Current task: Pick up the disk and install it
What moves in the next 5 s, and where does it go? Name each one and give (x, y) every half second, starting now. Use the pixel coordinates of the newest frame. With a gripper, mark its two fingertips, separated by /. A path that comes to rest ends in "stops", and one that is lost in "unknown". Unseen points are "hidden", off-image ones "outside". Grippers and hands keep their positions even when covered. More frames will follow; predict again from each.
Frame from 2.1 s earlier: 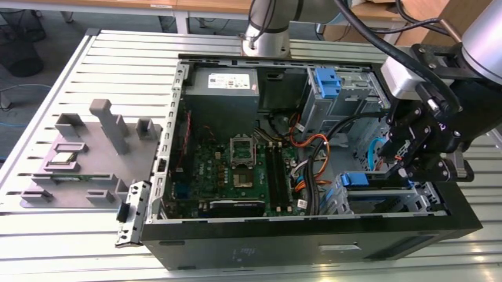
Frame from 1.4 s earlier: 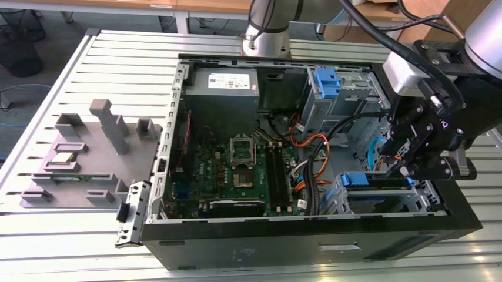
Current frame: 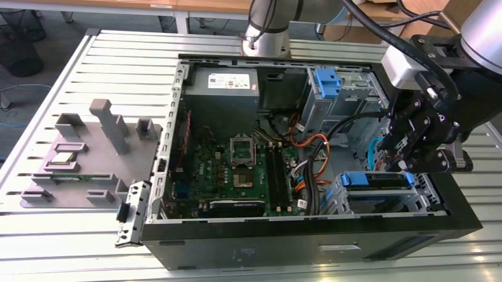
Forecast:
gripper: (387, 148)/(395, 168) (387, 145)/(395, 165) (389, 144)/(397, 163) (390, 142)/(398, 162) (390, 141)/(397, 160) (388, 138)/(395, 157) (389, 136)/(397, 154) (394, 135)/(402, 154) (397, 136)/(405, 155) (399, 141)/(408, 159) (399, 144)/(408, 162)

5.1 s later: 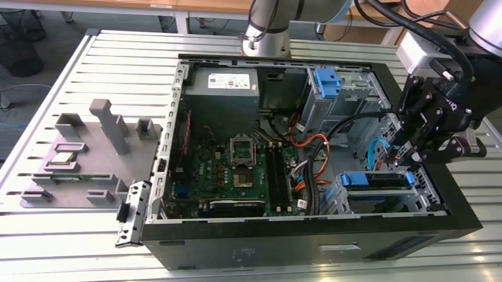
gripper: (399, 144)/(408, 162) (399, 145)/(408, 163) (397, 145)/(406, 164) (397, 146)/(405, 164) (396, 146)/(405, 164) (396, 146)/(405, 164) (397, 147)/(404, 163) (399, 153)/(401, 157) stops

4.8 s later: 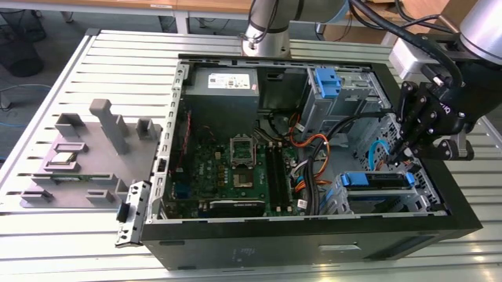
gripper: (399, 154)/(401, 158) (399, 156)/(400, 159) (397, 158)/(398, 161) (396, 159)/(397, 163) (396, 159)/(397, 162) (396, 160)/(398, 163) (396, 160)/(398, 163) (396, 158)/(397, 161) (398, 160)/(400, 164) (398, 164)/(400, 168) (397, 165)/(399, 169)

